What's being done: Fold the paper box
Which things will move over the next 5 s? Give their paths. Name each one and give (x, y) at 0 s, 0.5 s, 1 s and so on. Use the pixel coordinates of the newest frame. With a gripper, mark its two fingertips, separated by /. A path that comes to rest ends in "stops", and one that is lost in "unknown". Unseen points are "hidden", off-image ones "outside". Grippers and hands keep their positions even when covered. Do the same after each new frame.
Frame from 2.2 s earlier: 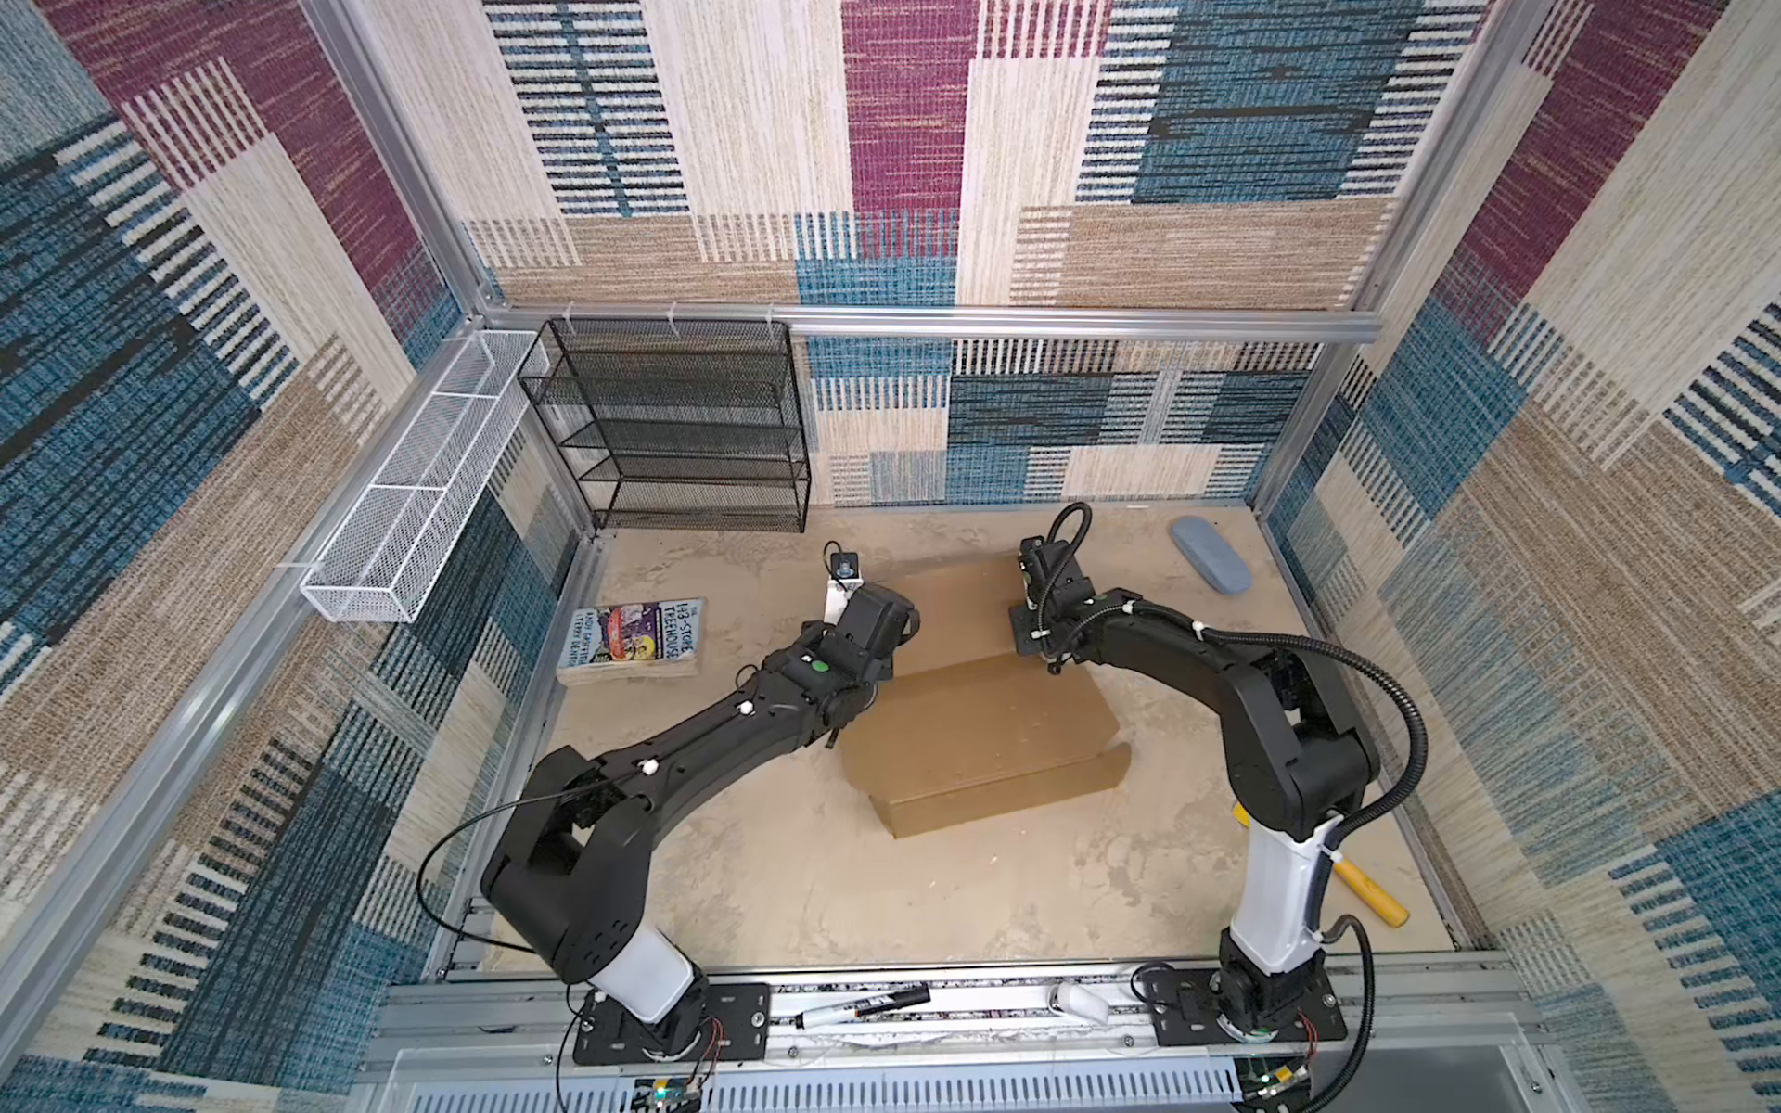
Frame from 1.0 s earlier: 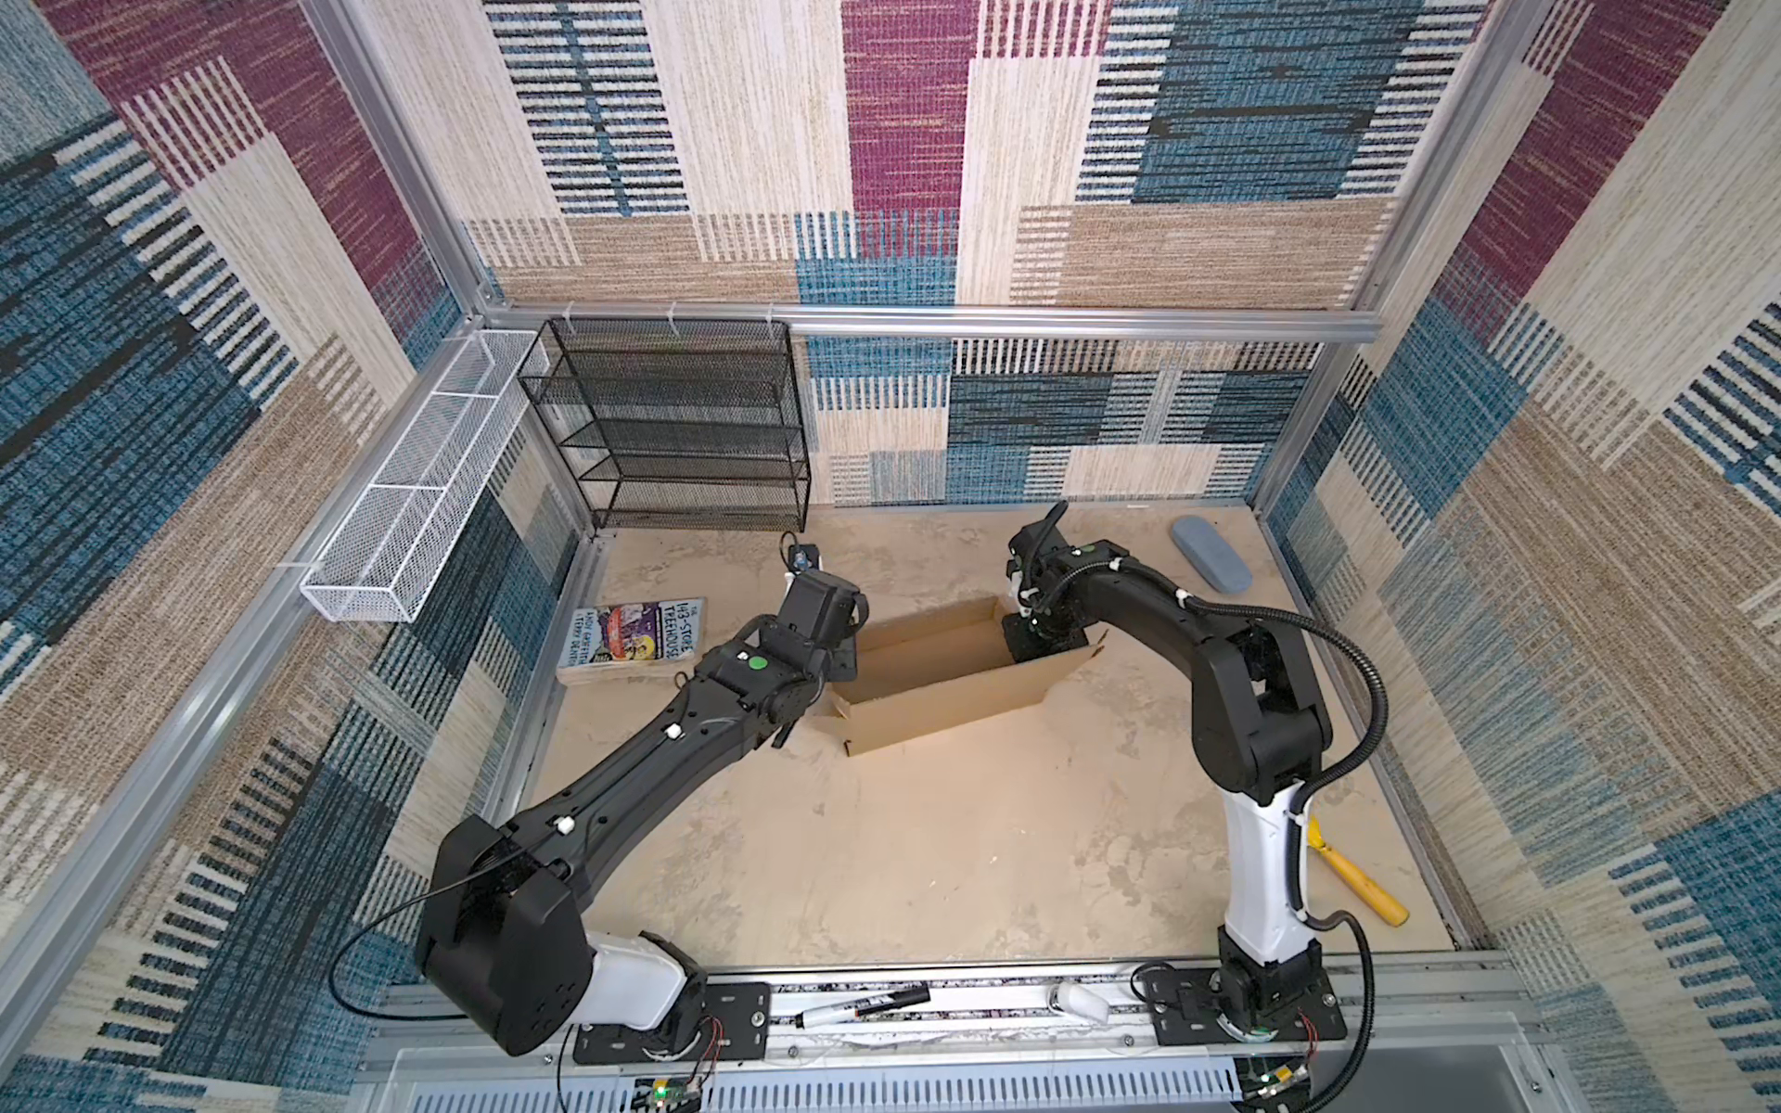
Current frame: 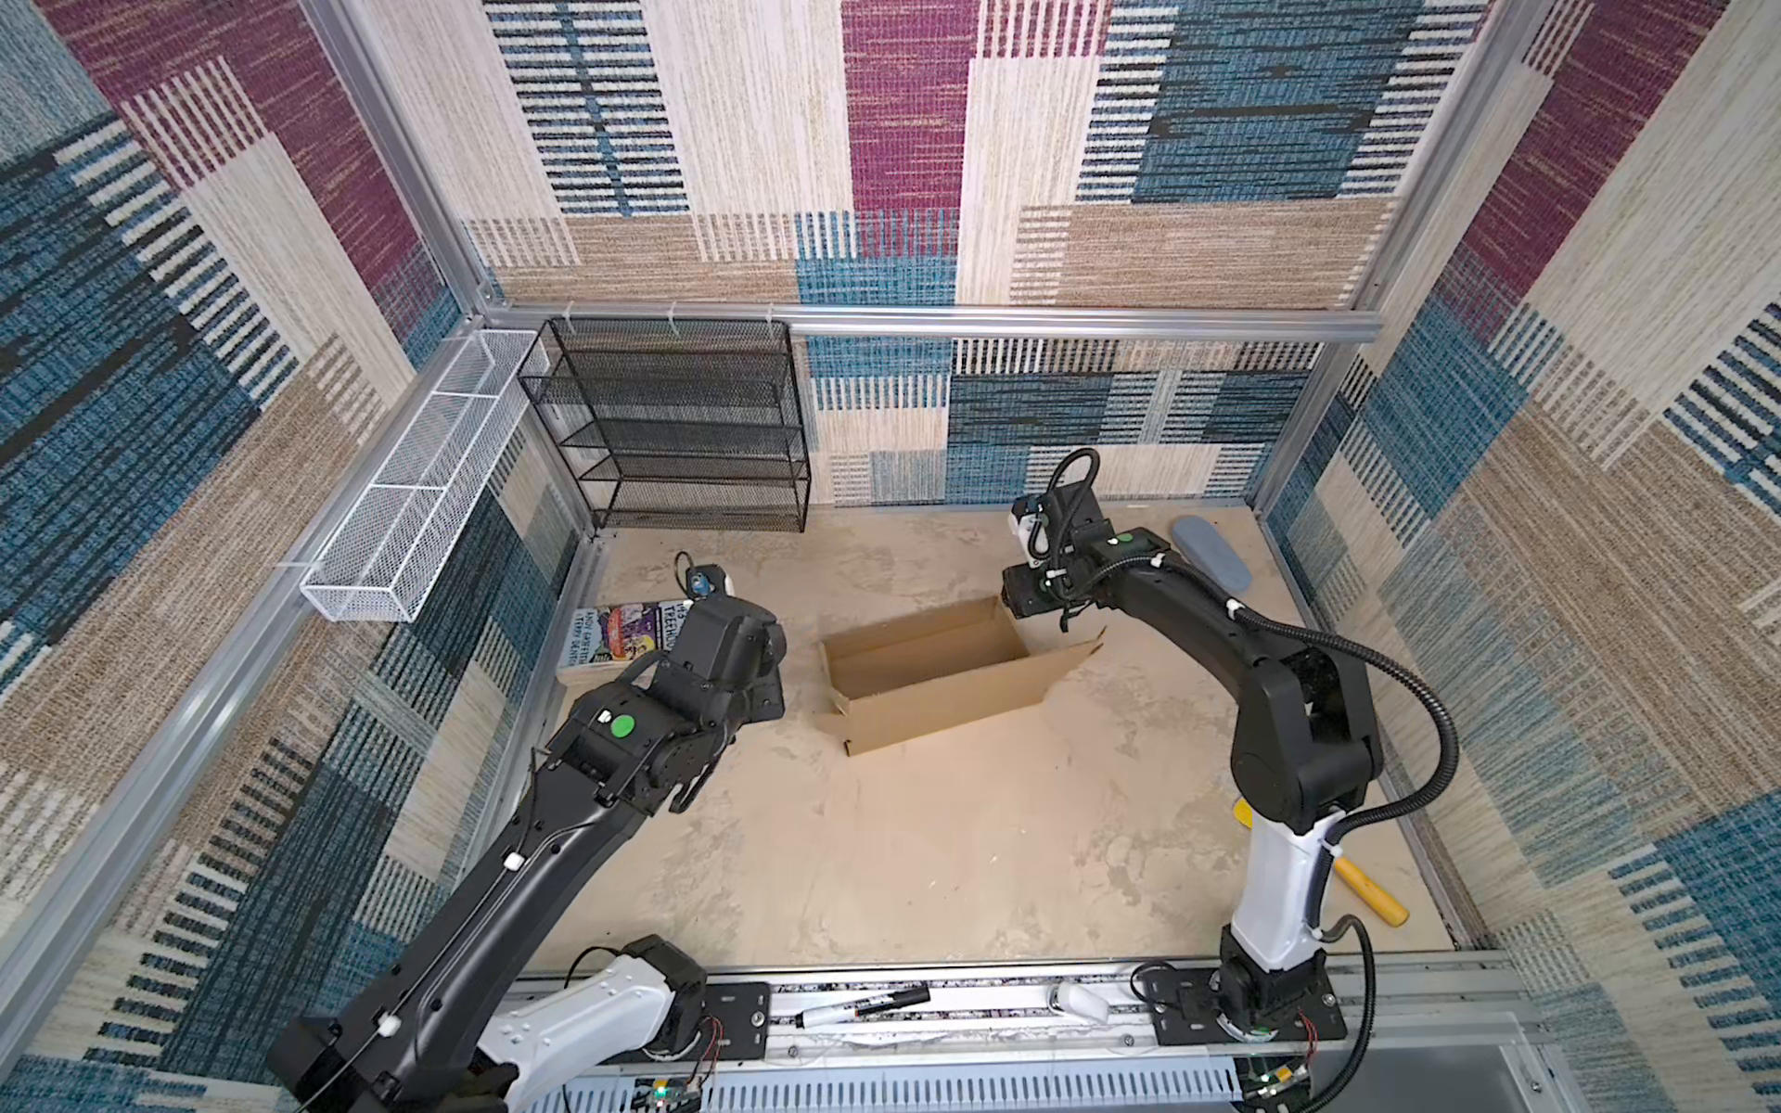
brown cardboard box: (949, 673) (950, 673) (964, 668) (993, 670) (1007, 684) (1019, 703) (1016, 702) (1012, 704) (1004, 703) stops
robot's left gripper: (743, 666)/(747, 666) (818, 777)/(821, 777) (872, 760)/(874, 759) (861, 690)/(864, 690) (880, 645)/(882, 645) (911, 585)/(913, 585) (910, 644)/(912, 644) (943, 645)/(945, 644) (962, 604)/(964, 604) (947, 578)/(955, 577) (910, 632)/(937, 629)
robot's right gripper: (1005, 597)/(1039, 588) (1002, 606)/(1027, 596) (1005, 641)/(1029, 630) (994, 652)/(1016, 639) (968, 672)/(986, 656) (960, 680)/(978, 664) (978, 706)/(997, 693) (955, 741)/(973, 726) (939, 709)/(957, 697) (933, 685)/(950, 676) (955, 688)/(975, 680)

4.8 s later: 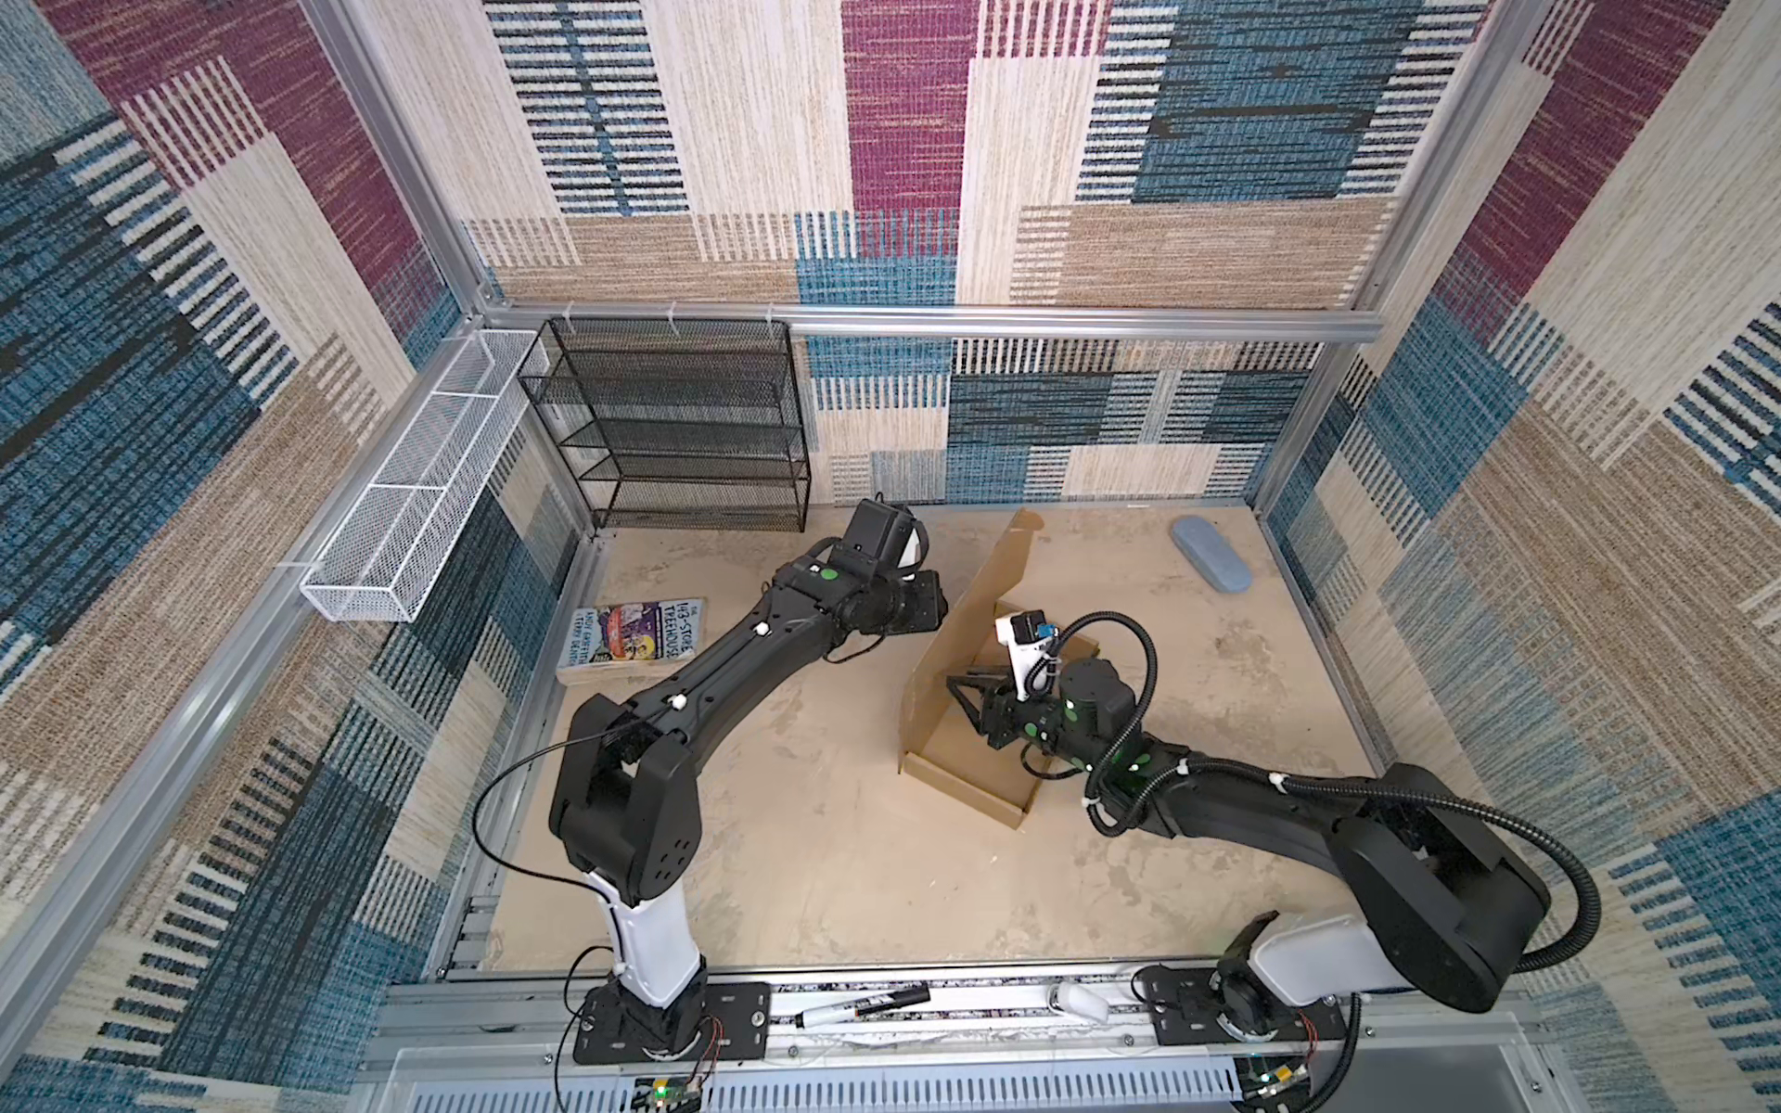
brown cardboard box: (993, 696) (993, 696) (993, 696) (988, 684) (988, 680) (991, 665) stops
robot's left gripper: (926, 609)/(947, 607) (885, 666)/(917, 665) (870, 717)/(903, 718) (873, 739)/(906, 740) (884, 722)/(908, 723) (890, 708)/(892, 708) (879, 688)/(882, 689) (873, 694)/(875, 695) (870, 688)/(873, 690) (872, 690)/(875, 691) (884, 679)/(886, 680)
robot's right gripper: (949, 681)/(967, 673) (958, 686)/(977, 677) (953, 684)/(973, 675) (945, 680)/(965, 671) (944, 681)/(963, 673) (959, 662)/(988, 650) (1057, 573)/(1105, 565) (1069, 553)/(1110, 532) (1056, 546)/(1084, 519) (1049, 540)/(1073, 514) (1043, 541)/(1061, 520)

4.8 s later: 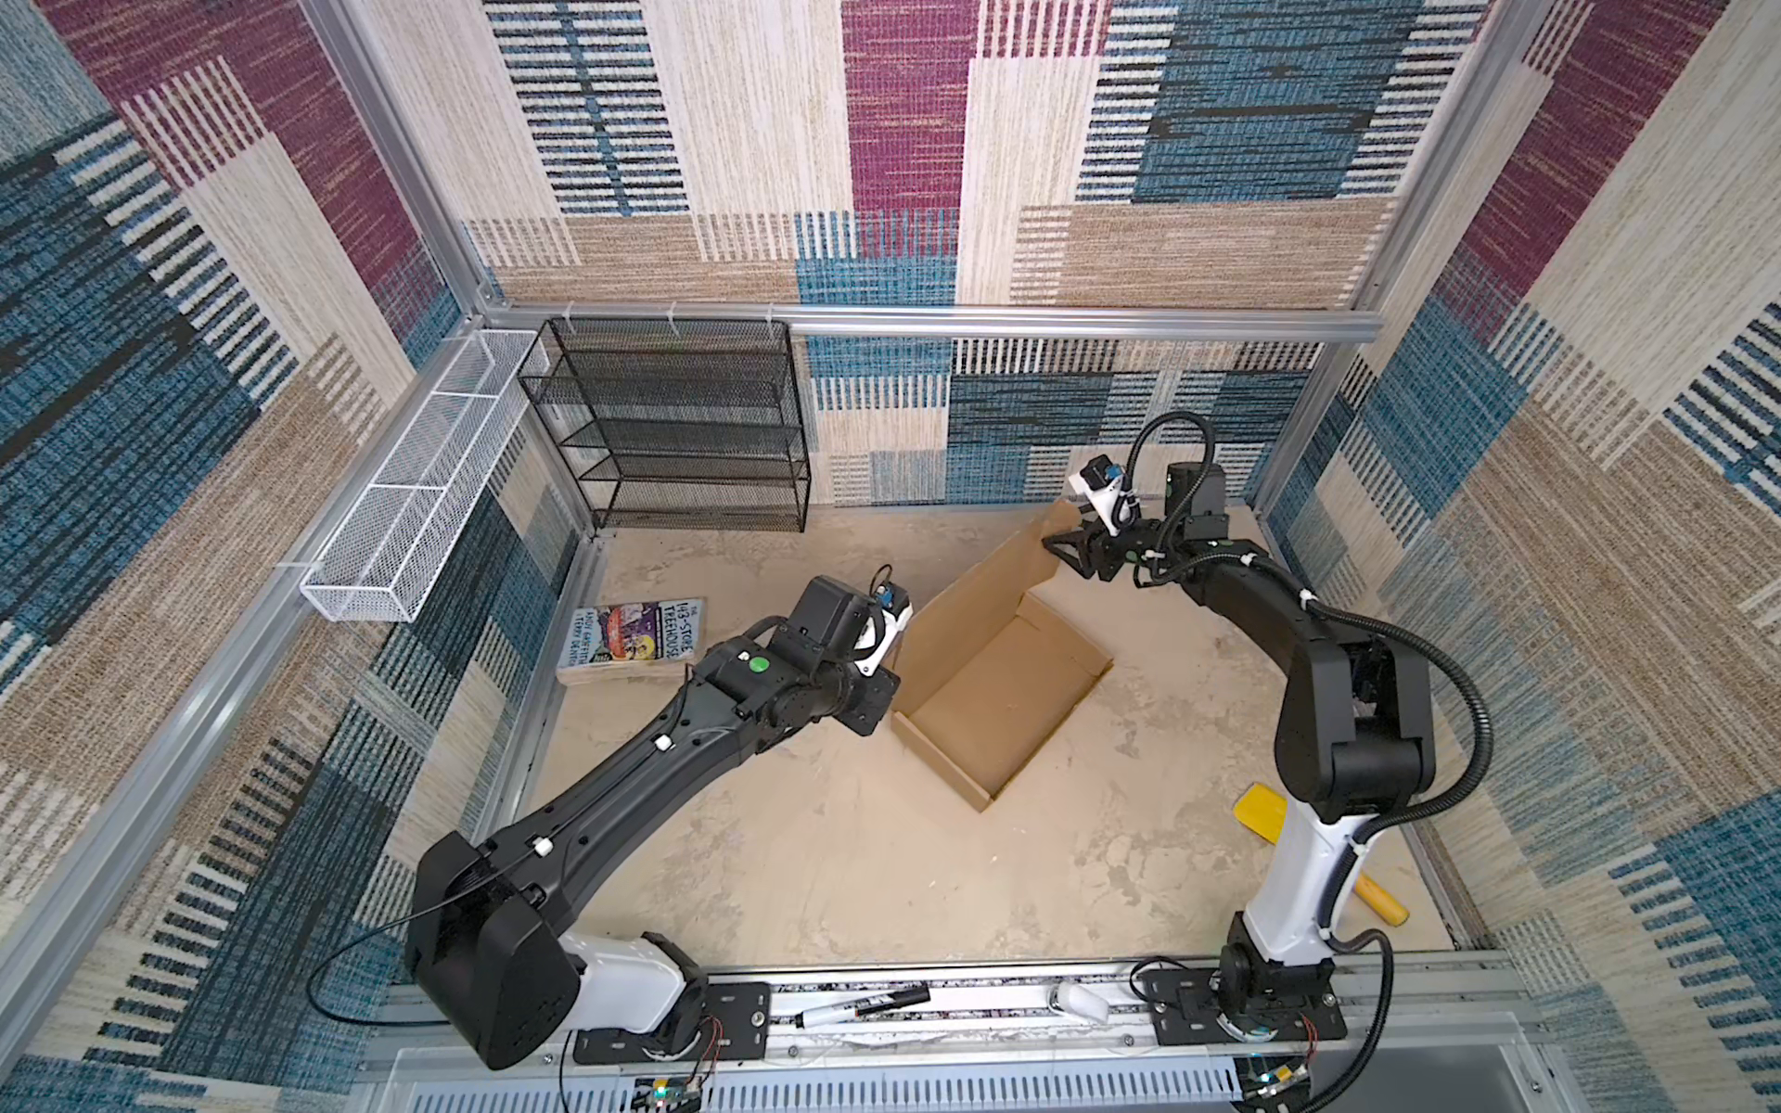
brown cardboard box: (993, 662) (998, 650) (996, 644) (993, 651) (983, 651) (978, 656) (980, 662) (976, 661) (969, 659) (965, 661) (960, 674)
robot's left gripper: (879, 683)/(881, 685) (886, 670)/(888, 671) (885, 667)/(887, 669) (872, 645)/(887, 654) (859, 624)/(875, 629) (862, 616)/(870, 618) (855, 623)/(868, 626) (861, 627)/(864, 627) (859, 613)/(861, 613) (860, 621)/(862, 621) (857, 632)/(859, 632)
robot's right gripper: (1045, 541)/(1067, 516) (1048, 538)/(1059, 527) (1052, 531)/(1055, 529) (1051, 542)/(1052, 542) (1063, 552)/(1065, 551) (1070, 581)/(1071, 581) (1074, 580)/(1076, 580) (1069, 582)/(1071, 582) (1065, 599)/(1067, 599) (1063, 626)/(1065, 626) (1063, 638)/(1064, 638)

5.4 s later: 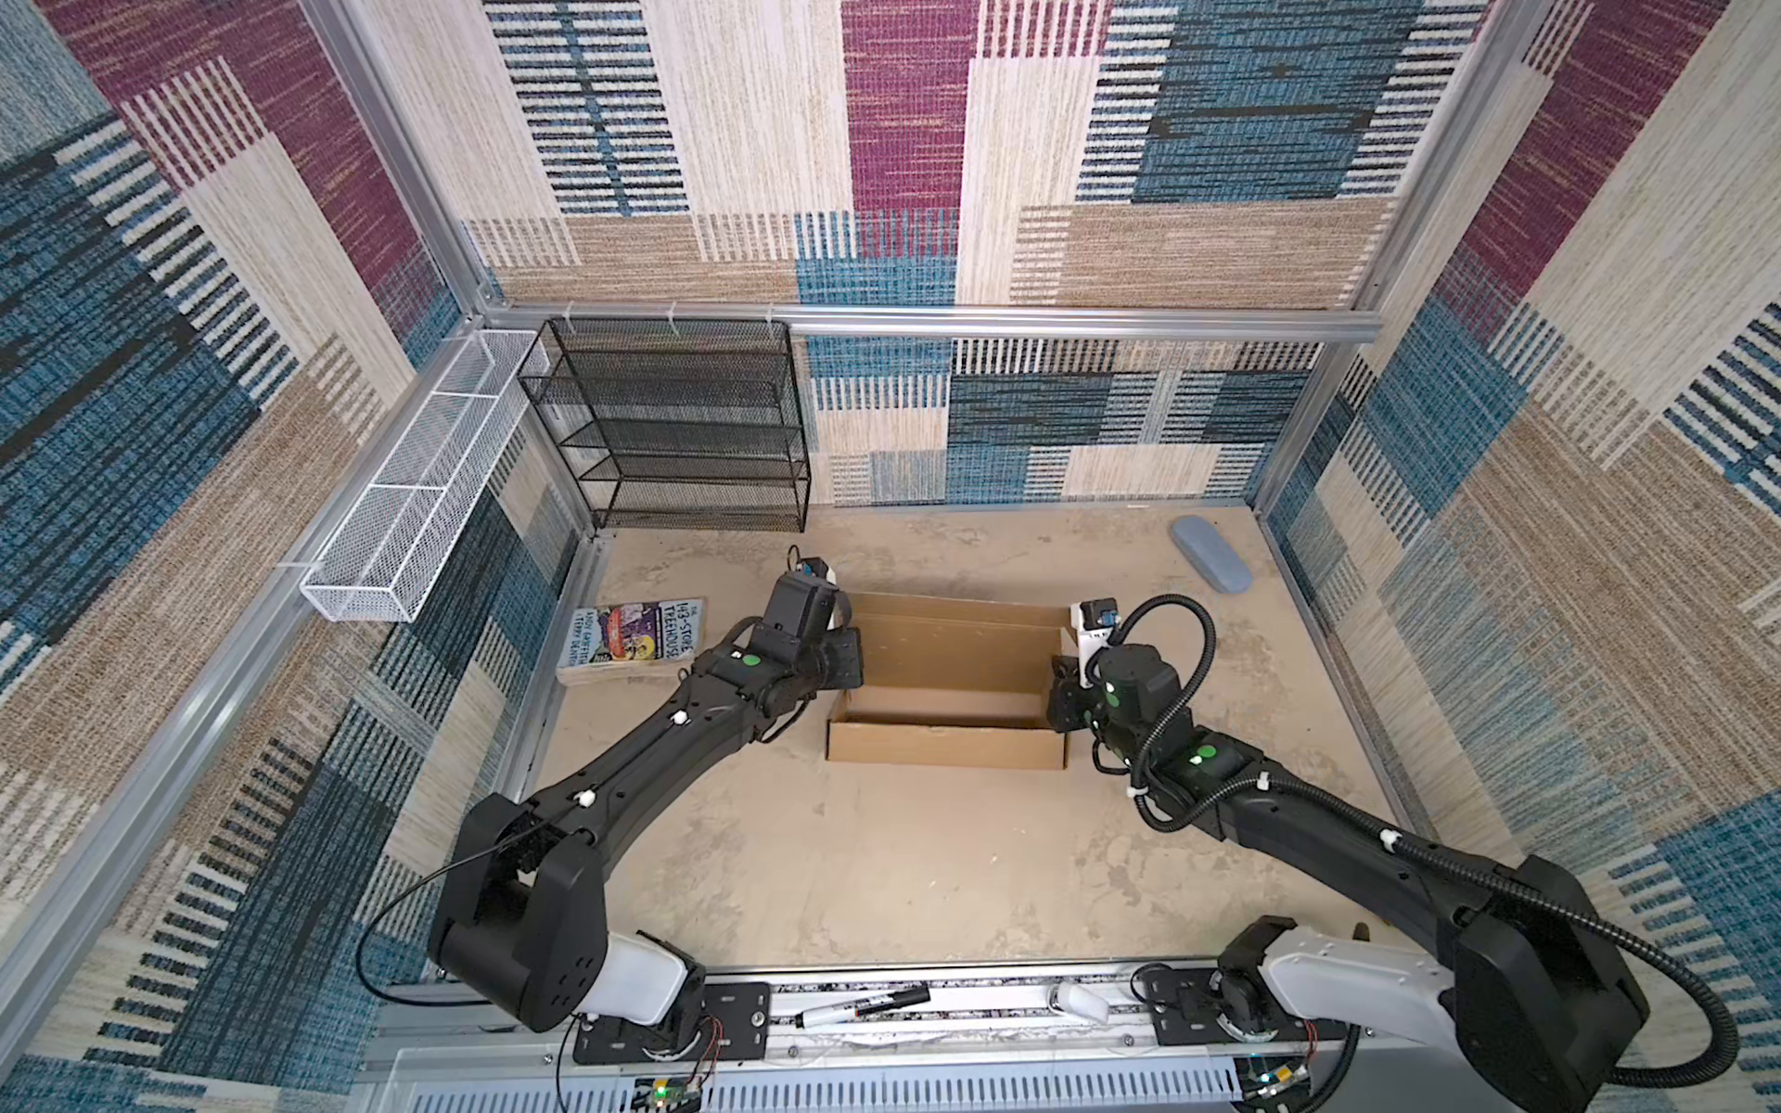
robot's right gripper: (1052, 662)/(1054, 662) (1044, 666)/(1053, 664) (1042, 671)/(1057, 669) (1038, 680)/(1069, 675) (1042, 679)/(1082, 672) (1048, 675)/(1100, 663) (1055, 648)/(1111, 630) (987, 627)/(1031, 589) (956, 644)/(988, 598) (949, 656)/(971, 617) (940, 669)/(954, 642)

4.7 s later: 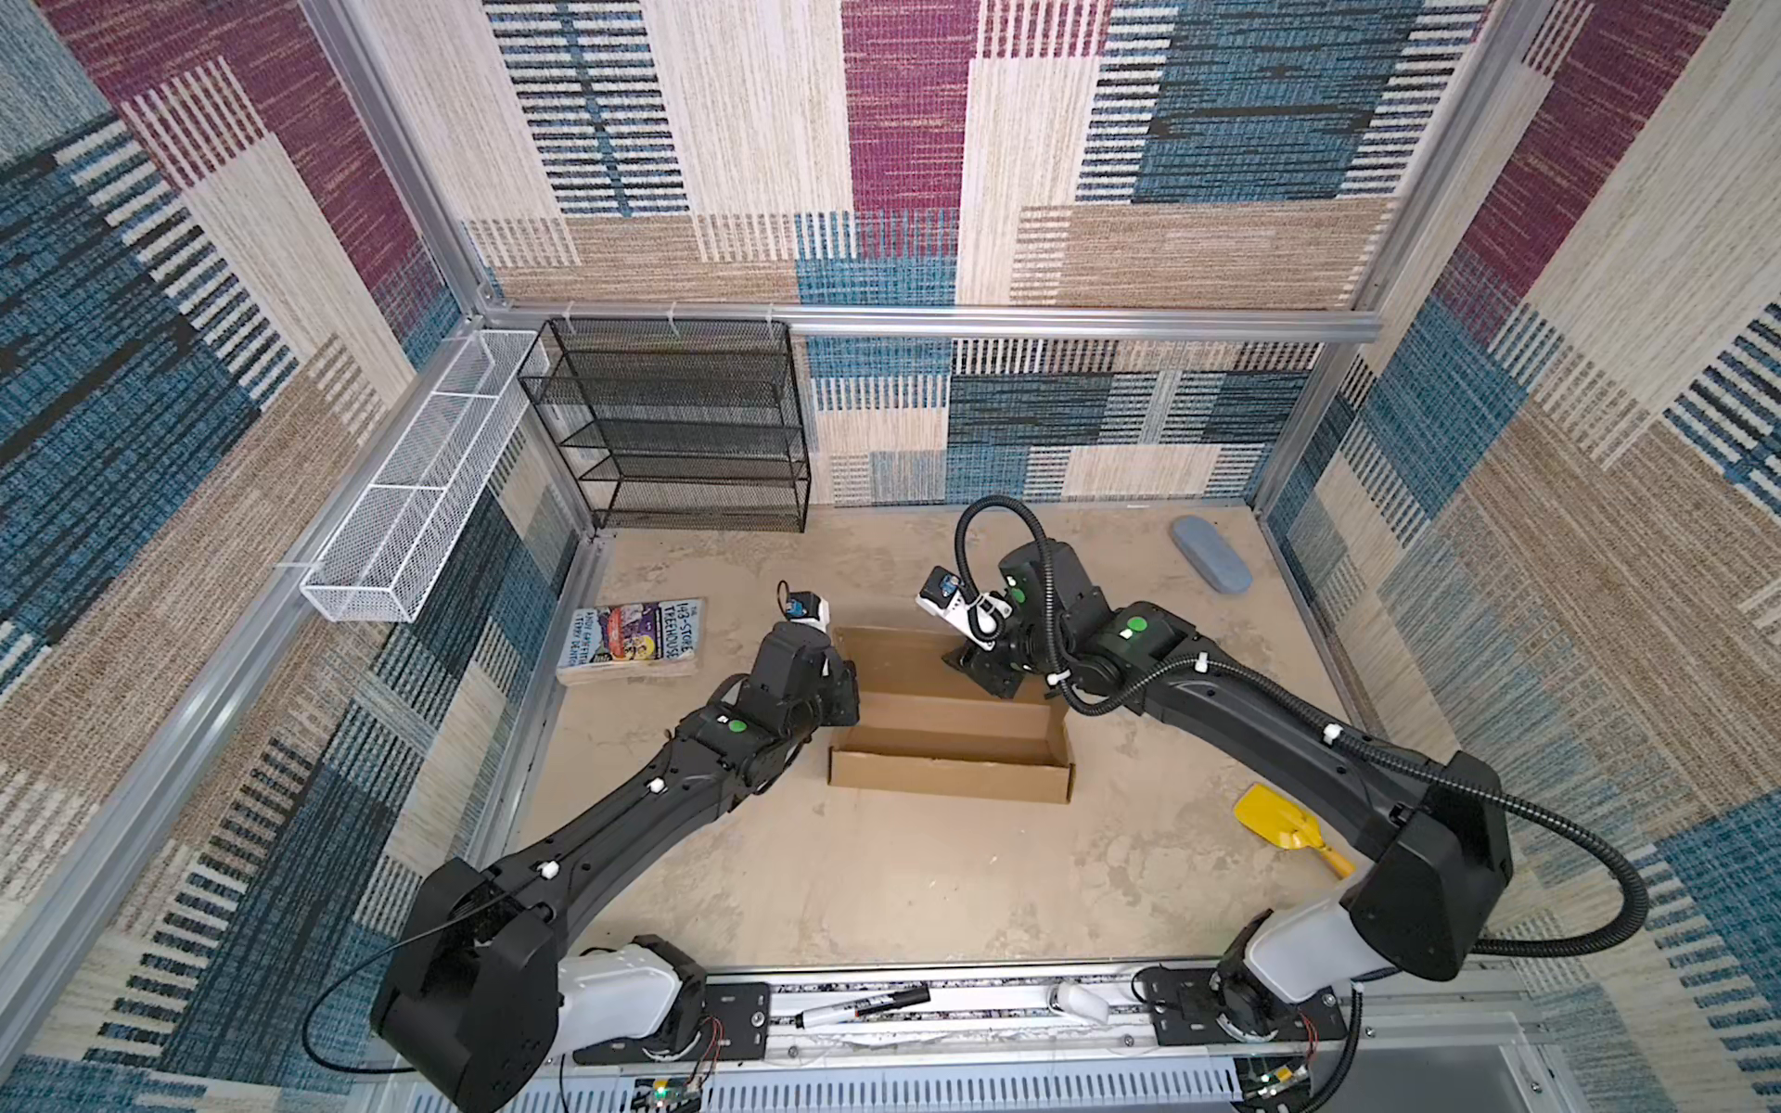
brown cardboard box: (952, 712) (943, 720) (938, 720) (936, 719) (931, 720) (927, 723) (920, 728) stops
robot's left gripper: (841, 672)/(844, 672) (838, 676)/(841, 676) (833, 680)/(842, 680) (826, 679)/(846, 678) (817, 680)/(840, 679) (794, 697)/(815, 695) (816, 781)/(818, 780) (863, 789)/(864, 789) (864, 785)/(865, 785) (834, 802)/(836, 801) (789, 795)/(791, 794)
robot's right gripper: (946, 659)/(965, 624) (937, 674)/(948, 651) (934, 666)/(940, 654) (933, 667)/(938, 657) (923, 678)/(927, 668) (919, 682)/(924, 672) (917, 685)/(921, 675) (909, 702)/(916, 686) (908, 735)/(921, 701) (911, 773)/(928, 732) (911, 801)/(929, 758)

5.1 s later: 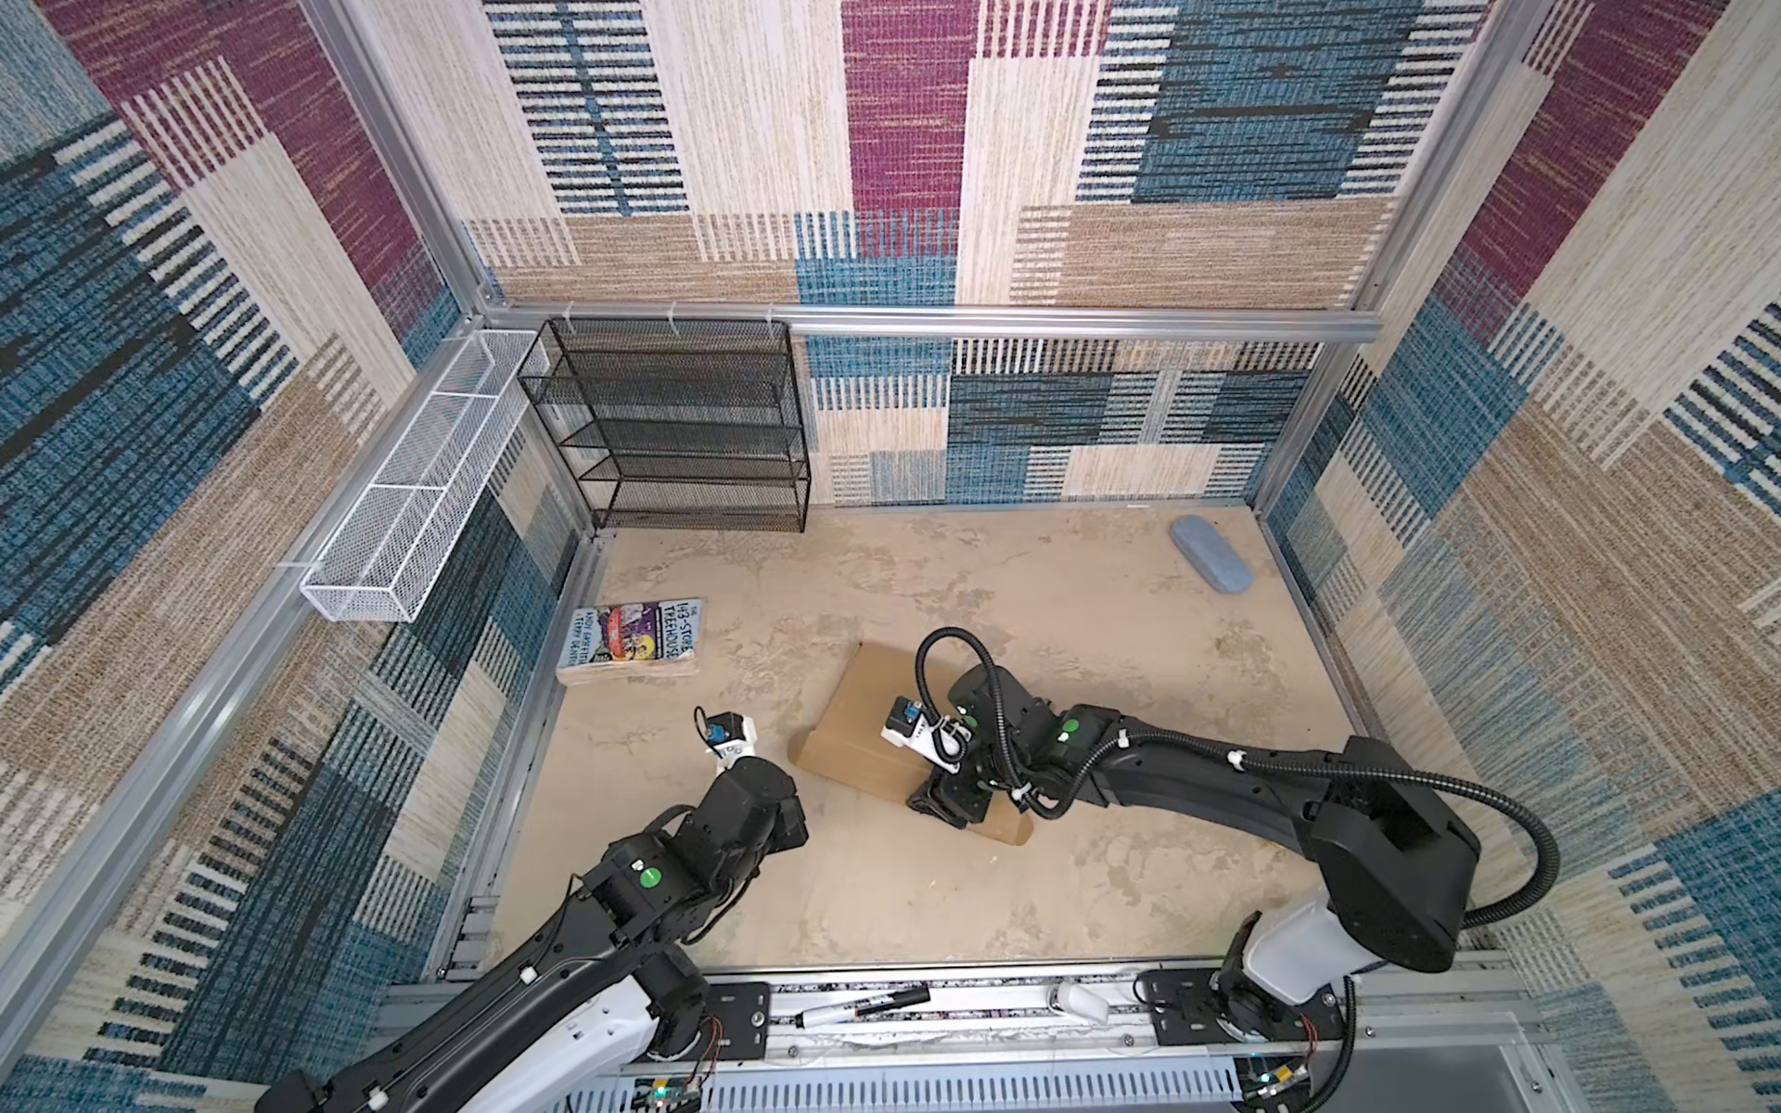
brown cardboard box: (916, 737) (921, 735) (946, 723) stops
robot's left gripper: (783, 788)/(786, 787) (770, 740)/(772, 740) (786, 696)/(789, 695) (805, 663)/(808, 662) (825, 670)/(833, 669) (837, 687)/(843, 686) (844, 703)/(848, 702) (850, 726)/(854, 725) (837, 714)/(847, 712) (824, 706)/(836, 704) (840, 709)/(852, 707)
robot's right gripper: (911, 805)/(929, 762) (919, 798)/(938, 758) (938, 766)/(962, 726) (991, 709)/(1035, 683) (1039, 717)/(1081, 720) (1038, 733)/(1073, 741) (1030, 723)/(1063, 729) (1027, 717)/(1058, 721) (1027, 698)/(1063, 700) (1034, 685)/(1067, 686) (1038, 682)/(1070, 682)

